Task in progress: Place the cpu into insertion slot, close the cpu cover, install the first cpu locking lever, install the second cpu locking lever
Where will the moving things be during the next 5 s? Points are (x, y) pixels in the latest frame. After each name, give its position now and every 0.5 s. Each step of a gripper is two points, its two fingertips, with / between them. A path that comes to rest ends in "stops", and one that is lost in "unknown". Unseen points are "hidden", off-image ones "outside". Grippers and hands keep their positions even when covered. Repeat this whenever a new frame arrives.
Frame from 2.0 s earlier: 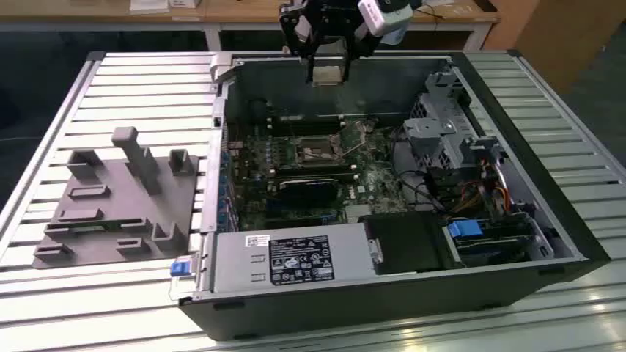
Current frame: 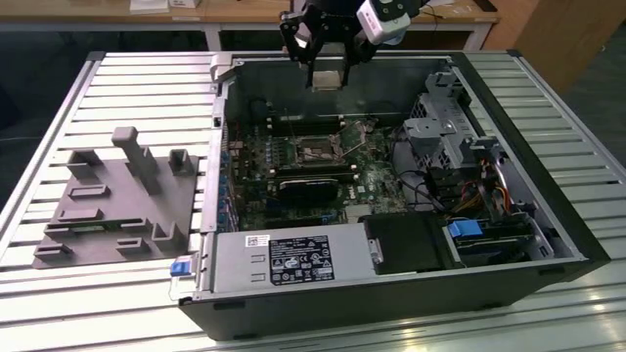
square silver CPU: (327, 80) (326, 85) (325, 90) (325, 95) (325, 100) (325, 104) (324, 107) (324, 111) (324, 114) (324, 117) (324, 119)
gripper: (340, 89)/(312, 89) (340, 94)/(312, 94) (339, 98)/(312, 98) (338, 103)/(312, 103) (338, 107)/(311, 107) (337, 111)/(311, 112) (337, 116)/(311, 116) (336, 119)/(311, 119) (336, 121)/(311, 121) (337, 124)/(311, 122) (337, 126)/(312, 123)

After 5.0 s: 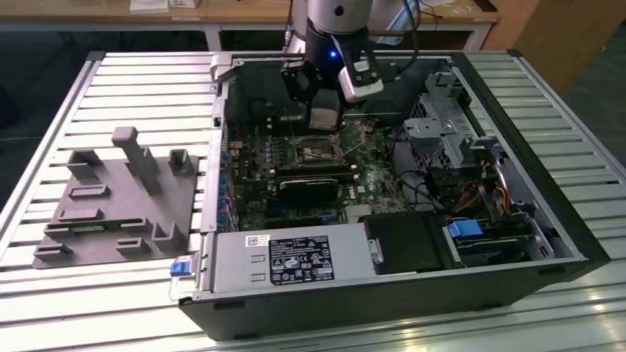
gripper: (337, 126)/(312, 123) (338, 128)/(313, 123) (338, 129)/(314, 123) (339, 130)/(315, 123) (339, 132)/(316, 123) (339, 133)/(318, 123) (340, 135)/(319, 123) (340, 136)/(320, 123) stops

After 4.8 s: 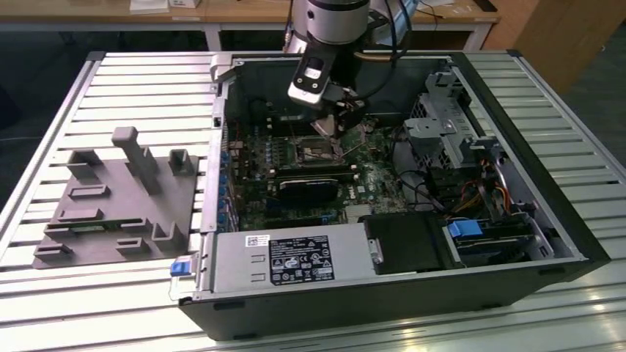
square silver CPU: (326, 125) (326, 127) (326, 129) (327, 130) (327, 131) (327, 134) (326, 136) (325, 139) (323, 141) stops
gripper: (339, 140)/(324, 125) (338, 142)/(326, 126) (338, 144)/(327, 127) (337, 145)/(329, 128) (336, 147)/(330, 129) (335, 150)/(330, 131) (333, 152)/(329, 134) (330, 154)/(327, 136) (328, 156)/(324, 138) stops

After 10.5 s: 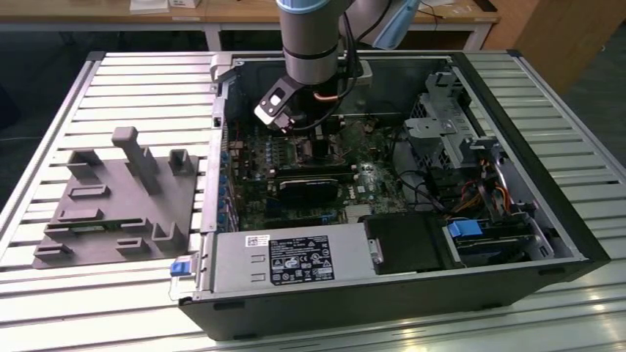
gripper: (319, 163)/(316, 146) (320, 164)/(316, 144) (320, 163)/(316, 143) (320, 161)/(316, 140) (320, 157)/(317, 137) (320, 157)/(317, 137) (320, 155)/(317, 141) (319, 152)/(318, 145) stops

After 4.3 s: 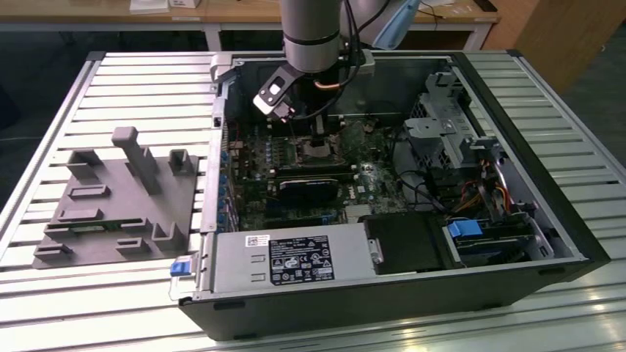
gripper: (318, 149)/(318, 149) (315, 149)/(315, 149) (317, 149)/(317, 149) (320, 149)/(320, 149) (320, 145)/(320, 145) (321, 139)/(321, 139) (322, 132)/(322, 132) (322, 126)/(322, 126) stops

